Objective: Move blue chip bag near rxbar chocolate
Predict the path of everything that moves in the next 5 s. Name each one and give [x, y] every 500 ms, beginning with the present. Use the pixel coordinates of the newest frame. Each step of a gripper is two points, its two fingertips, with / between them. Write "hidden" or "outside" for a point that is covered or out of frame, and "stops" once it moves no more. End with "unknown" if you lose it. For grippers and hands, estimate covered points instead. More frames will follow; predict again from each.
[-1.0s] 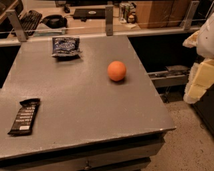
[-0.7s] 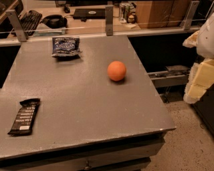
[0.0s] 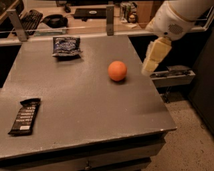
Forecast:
blue chip bag: [66, 47] [66, 47] [66, 47] [66, 47] [66, 47] [66, 47] [66, 47] [66, 47] [65, 46] [59, 42] [52, 38]
robot gripper with yellow fingers: [145, 73]/[146, 29] [132, 64]/[135, 23] [118, 55]/[124, 17] [99, 49]/[109, 15] [71, 49]/[86, 22] [61, 51]/[73, 29] [57, 55]/[68, 35] [56, 57]/[65, 42] [59, 53]/[62, 48] [54, 47]/[57, 42] [49, 40]/[51, 36]

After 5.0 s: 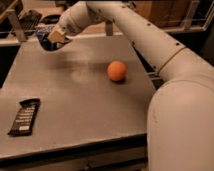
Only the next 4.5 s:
blue chip bag: [52, 38] [43, 47] [37, 61] [40, 69] [36, 73] [33, 79] [30, 82] [28, 83] [28, 81] [32, 80]
robot gripper with yellow fingers: [49, 40]/[51, 36] [42, 49]/[44, 44] [37, 63]/[39, 57] [40, 69]/[41, 64] [38, 75]/[40, 69] [36, 81]/[37, 75] [33, 85]/[35, 79] [32, 89]/[34, 79] [33, 97]/[36, 72] [49, 86]/[52, 55]

